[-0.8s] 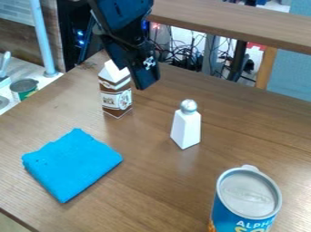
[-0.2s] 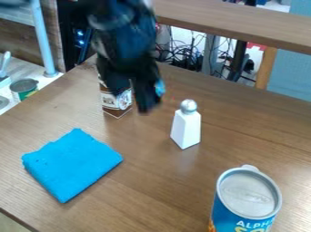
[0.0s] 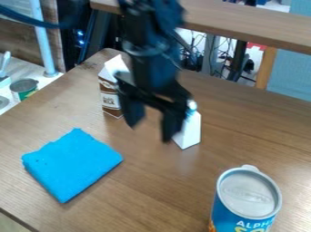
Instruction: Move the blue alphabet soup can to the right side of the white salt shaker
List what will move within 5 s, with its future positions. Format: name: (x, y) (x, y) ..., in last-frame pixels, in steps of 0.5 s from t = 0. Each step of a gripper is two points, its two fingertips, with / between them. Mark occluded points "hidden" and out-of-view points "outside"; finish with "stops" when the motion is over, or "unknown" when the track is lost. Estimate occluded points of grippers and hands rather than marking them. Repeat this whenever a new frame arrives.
blue alphabet soup can: (244, 211) (244, 211) (244, 211) (244, 211) (244, 211) (242, 207) (239, 201) (231, 184) (233, 163) (228, 145) (228, 129)
black robot gripper: (132, 128)/(166, 142) (172, 165)/(221, 183) (203, 195)/(265, 217) (219, 230)/(282, 230) (223, 230)/(279, 230) (218, 224)/(271, 230) (208, 211)/(260, 230) (201, 194)/(248, 213) (207, 169)/(251, 186) (202, 154)/(243, 168) (205, 139)/(244, 151)

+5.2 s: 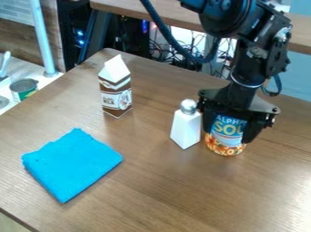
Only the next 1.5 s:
black robot gripper: (207, 132)/(245, 144) (199, 137)/(238, 148) (154, 126)/(197, 136) (118, 116)/(164, 127)

